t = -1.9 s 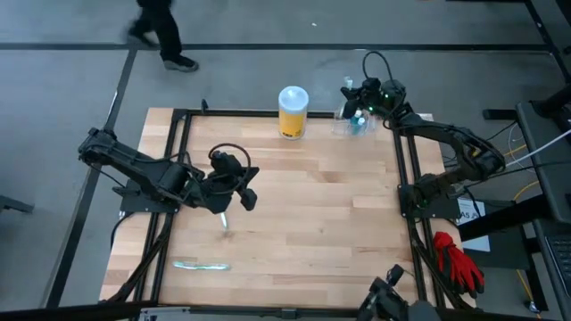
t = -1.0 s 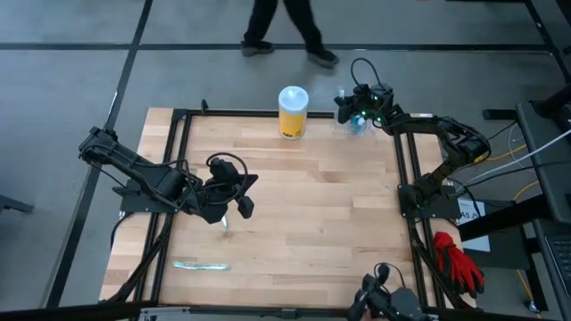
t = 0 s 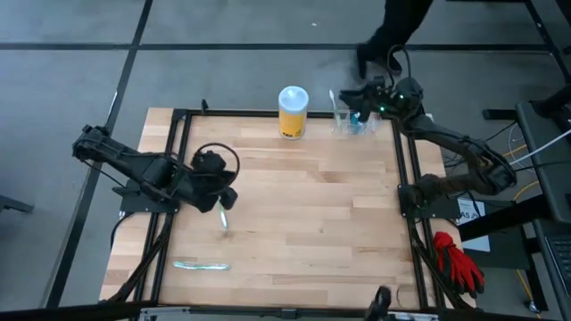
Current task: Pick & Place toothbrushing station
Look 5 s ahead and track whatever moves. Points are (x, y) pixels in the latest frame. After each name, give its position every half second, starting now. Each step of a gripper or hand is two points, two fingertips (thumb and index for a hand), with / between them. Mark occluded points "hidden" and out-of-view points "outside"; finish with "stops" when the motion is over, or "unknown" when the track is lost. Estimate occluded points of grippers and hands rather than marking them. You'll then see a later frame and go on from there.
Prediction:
green and white toothbrush: (220, 206) (220, 206) (220, 206) (221, 206) (221, 206) (223, 206) (229, 204) (256, 196) (292, 165) (310, 161) (311, 160)
robot's left gripper: (239, 173)/(239, 173) (203, 196)/(204, 196) (215, 203)/(222, 203) (220, 200)/(228, 200) (222, 204)/(228, 204) (218, 207)/(225, 207) (225, 206)/(228, 206) (255, 202)/(256, 202) (289, 165)/(289, 165) (310, 168)/(310, 168) (309, 163)/(309, 163)
robot's right gripper: (339, 95)/(341, 90) (333, 128)/(330, 122) (329, 141)/(325, 135) (330, 148)/(325, 142) (331, 154)/(325, 147) (333, 155)/(326, 149) (333, 155)/(326, 149) (331, 153)/(325, 146) (324, 161)/(318, 154) (319, 156)/(314, 148) (317, 153)/(313, 146)

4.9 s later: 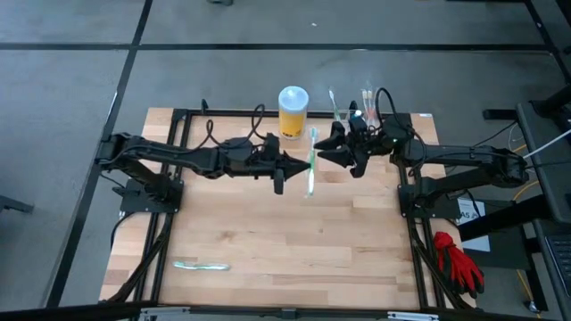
green and white toothbrush: (311, 162) (309, 153) (309, 157) (311, 157) (312, 157) (316, 155) (326, 131) (337, 110) (344, 106) (344, 109) (344, 111)
robot's left gripper: (310, 166)/(310, 166) (306, 156)/(306, 156) (307, 162)/(307, 162) (310, 164)/(310, 164) (310, 163)/(310, 163) (310, 166)/(310, 166) (302, 176)/(301, 181) (263, 149)/(264, 152) (260, 151)/(261, 152) stops
robot's right gripper: (317, 154)/(313, 146) (321, 152)/(316, 145) (319, 150)/(315, 143) (318, 149)/(314, 141) (308, 151)/(305, 144) (309, 148)/(309, 147) (324, 123)/(324, 122) (346, 94)/(347, 94) (345, 94)/(346, 94) (344, 97)/(345, 97) (344, 102)/(348, 101)

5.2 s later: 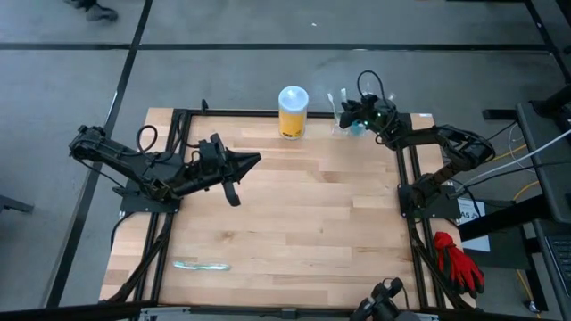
green and white toothbrush: (202, 266) (202, 266) (202, 266) (202, 266) (202, 266) (202, 266) (202, 265) (214, 256) (244, 189) (269, 183) (286, 189)
robot's left gripper: (260, 155)/(261, 156) (261, 158)/(262, 159) (261, 160)/(262, 161) (260, 164)/(260, 165) (222, 240)/(222, 241) (219, 264)/(220, 271) (221, 262)/(223, 270) (231, 252)/(231, 253) (249, 167)/(250, 167) (267, 164)/(267, 164) (302, 165)/(302, 164)
robot's right gripper: (342, 102)/(347, 100) (343, 100)/(350, 98) (338, 104)/(343, 101) (335, 111)/(338, 109) (329, 146)/(323, 143) (339, 144)/(330, 140) (342, 148)/(332, 145) (342, 156)/(332, 153) (358, 160)/(347, 155) (350, 172)/(341, 165) (328, 182)/(323, 171)

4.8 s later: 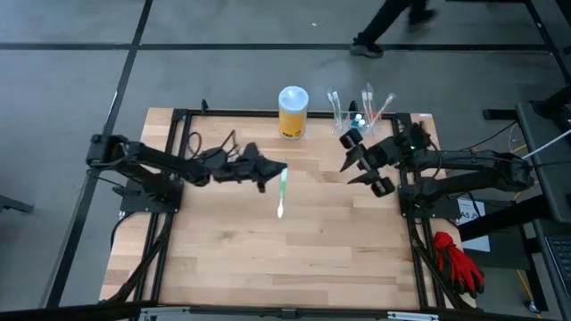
green and white toothbrush: (283, 190) (291, 186) (298, 184) (305, 189) (312, 193) (313, 193) (314, 192) (319, 194) (327, 144) (337, 110) (351, 101)
robot's left gripper: (286, 167)/(286, 167) (308, 160)/(308, 160) (308, 160)/(308, 159) (320, 167)/(320, 166) (329, 170)/(329, 169) (329, 170)/(329, 169) (328, 166)/(328, 165) (315, 126)/(313, 125) (294, 136)/(294, 137) (277, 165)/(277, 165) (251, 156)/(251, 156)
robot's right gripper: (349, 181)/(342, 170) (325, 167)/(322, 156) (317, 193)/(313, 184) (308, 204)/(304, 196) (309, 203)/(305, 194) (308, 201)/(307, 199) (310, 201)/(309, 200) (312, 201)/(312, 200) (320, 148)/(320, 147) (335, 97)/(335, 97) (361, 89)/(362, 89)

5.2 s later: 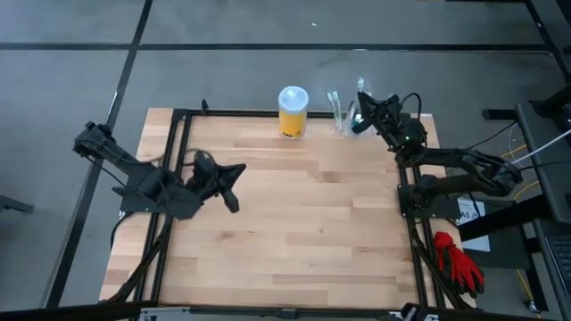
green and white toothbrush: (356, 101) (350, 105) (345, 108) (342, 111) (342, 111) (342, 111) (342, 112) (344, 112) (346, 113) hidden hidden
robot's left gripper: (246, 164)/(246, 164) (252, 182)/(252, 182) (261, 188)/(261, 188) (259, 186)/(259, 186) (238, 176)/(238, 176) (221, 172)/(221, 172) (227, 182)/(227, 182) (229, 188)/(229, 188) stops
robot's right gripper: (360, 92)/(361, 91) (354, 93)/(354, 93) (346, 96)/(346, 96) (343, 99)/(343, 99) (341, 101)/(341, 100) (342, 99)/(343, 99) (342, 101)/(342, 100) (333, 115)/(336, 111) (336, 119)/(336, 113) (317, 131)/(318, 127) (312, 118)/(313, 113)

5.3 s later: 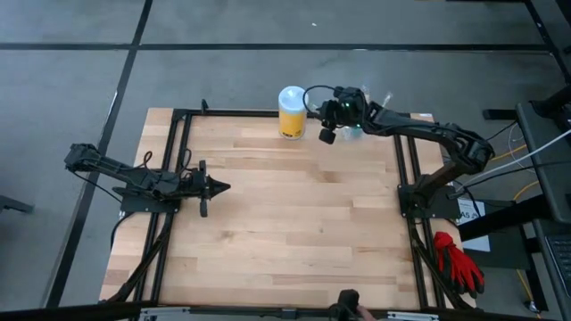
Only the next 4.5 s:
green and white toothbrush: (328, 119) hidden hidden hidden hidden (340, 115) stops
human hand: (350, 317)/(359, 307) (346, 311)/(355, 298) (342, 304)/(351, 290) (343, 301)/(353, 286) (354, 302)/(365, 288) (363, 302)/(374, 291) outside outside outside outside
robot's right gripper: (313, 117)/(315, 111) (309, 114)/(315, 102) (306, 114)/(312, 101) (309, 106)/(314, 96) (321, 98)/(321, 97) (329, 97)/(333, 92) (341, 83)/(345, 77) (338, 134)/(342, 130) (344, 138)/(348, 134) (342, 132)/(346, 129)

